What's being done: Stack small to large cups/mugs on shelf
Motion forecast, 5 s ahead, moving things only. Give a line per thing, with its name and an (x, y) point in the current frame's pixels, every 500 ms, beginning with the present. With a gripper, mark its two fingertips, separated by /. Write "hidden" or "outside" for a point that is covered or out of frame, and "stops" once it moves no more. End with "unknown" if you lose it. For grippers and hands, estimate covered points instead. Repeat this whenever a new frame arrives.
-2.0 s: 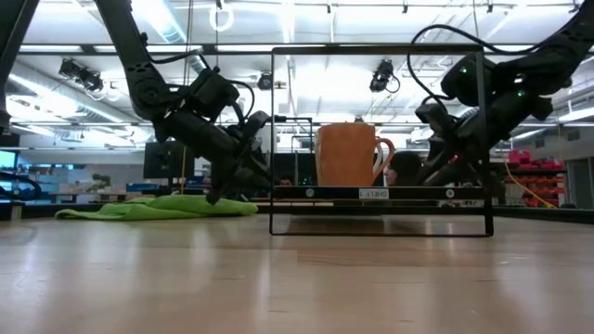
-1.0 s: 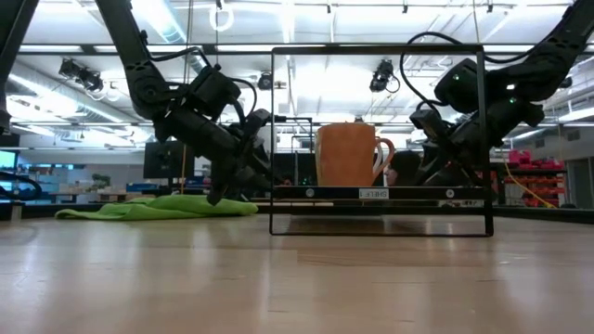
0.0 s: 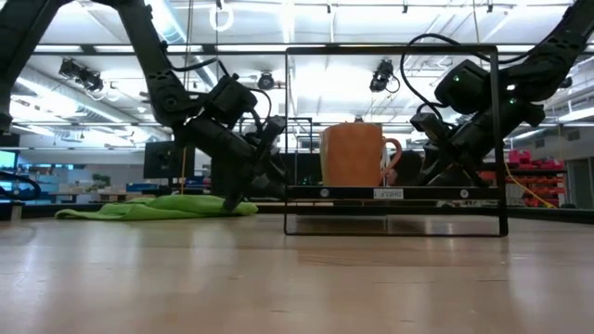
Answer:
black metal shelf rack: (392, 142) (387, 141) (388, 140) (395, 136) (401, 132) (408, 127) (412, 124) stops
robot's left gripper: (292, 199)/(298, 190) (292, 202)/(298, 192) (295, 203)/(301, 193) (295, 206)/(301, 196) (296, 209)/(303, 198) (291, 209)/(299, 197) (283, 211)/(293, 197) (282, 211)/(293, 197) (279, 207)/(289, 193) (279, 200)/(290, 186) (266, 182)/(275, 169)
robot's right gripper: (413, 191)/(419, 197) (414, 191)/(418, 196) (415, 192)/(419, 196) (417, 193)/(421, 197) (427, 192)/(431, 196) (430, 193)/(434, 197) (426, 191)/(431, 197) (425, 191)/(433, 200) (425, 190)/(433, 199) (437, 177)/(445, 186) (445, 171)/(452, 180)

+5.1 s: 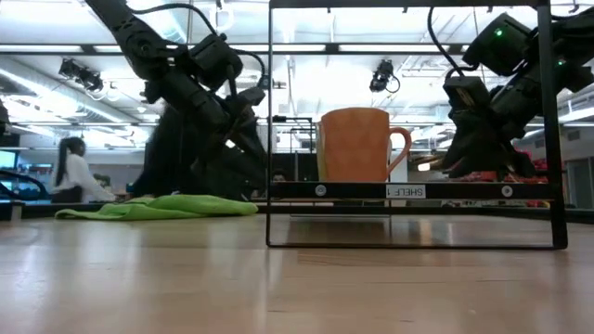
robot's left gripper: (259, 178)/(268, 167) (218, 162)/(228, 154) (209, 156)/(218, 150) (204, 157)/(214, 151) stops
robot's right gripper: (445, 167)/(452, 176) (456, 146)/(462, 157) (455, 72)/(457, 86) outside outside outside outside outside outside outside outside

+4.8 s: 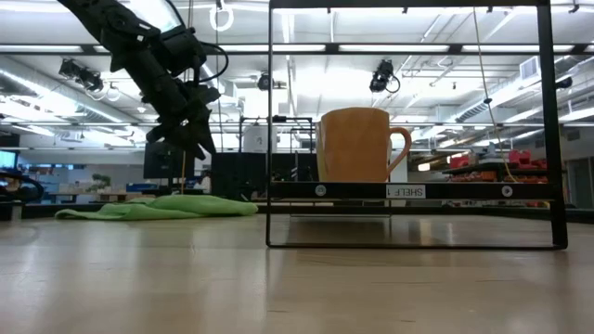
large pink mug: hidden hidden hidden hidden hidden hidden hidden hidden hidden (393, 2) (391, 21)
robot's right gripper: outside outside outside outside outside outside outside outside outside outside (388, 21)/(388, 21)

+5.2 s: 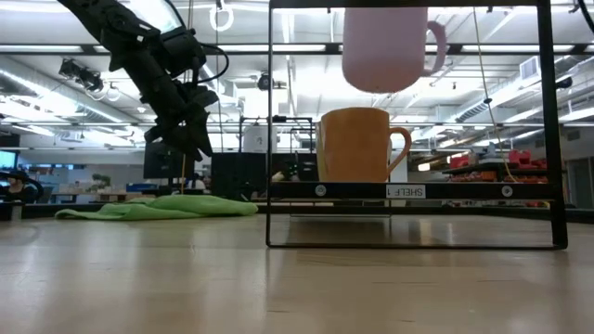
large pink mug: (390, 34) (391, 54) (392, 73) (394, 92) (395, 108) (395, 124) stops
robot's right gripper: (385, 35)/(385, 36) (378, 38)/(378, 39) (393, 74)/(392, 74) (387, 90)/(387, 91) (383, 101)/(382, 101) (387, 112)/(387, 113) (388, 112)/(388, 112) (386, 109)/(386, 110) (388, 115)/(388, 116) stops

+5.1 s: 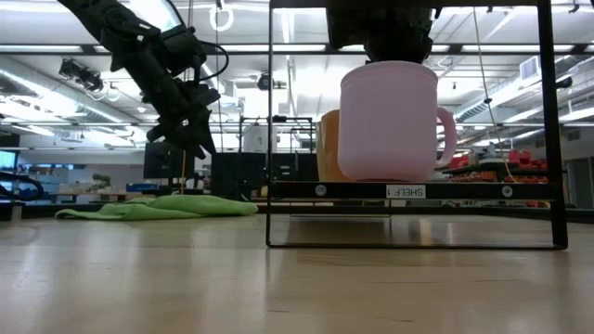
robot's left gripper: (205, 157)/(214, 153) (205, 157)/(214, 153) (205, 157)/(214, 153) (205, 157)/(214, 153) (205, 157)/(214, 153) (205, 157)/(214, 153) (205, 157)/(214, 153) (227, 137)/(234, 128) (237, 20)/(235, 0) (236, 9)/outside (179, 24)/(168, 5)
robot's right gripper: (386, 116)/(386, 118) (388, 117)/(387, 120) (384, 111)/(382, 116) (389, 100)/(388, 107) (405, 14)/(403, 25) outside outside outside outside outside outside

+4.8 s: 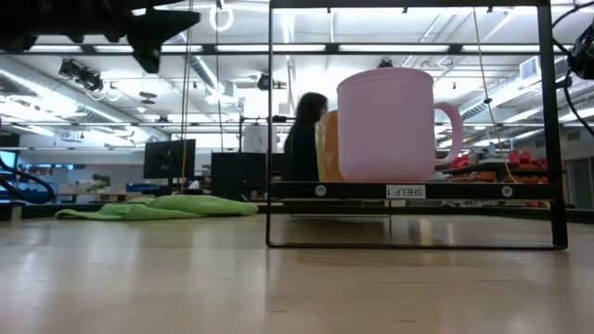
robot's left gripper: (200, 17)/outside (156, 1)/outside (149, 3)/outside (144, 3)/outside (148, 25)/(136, 8) (150, 38)/(139, 23) (152, 50)/(141, 36) (157, 84)/(151, 76) (163, 94)/(162, 91) (163, 91)/(163, 89) (163, 88)/(163, 86)
robot's right gripper: outside outside outside outside outside outside outside (500, 21)/(490, 30) (460, 71)/(456, 76) (455, 87)/(453, 91) (455, 87)/(453, 91)

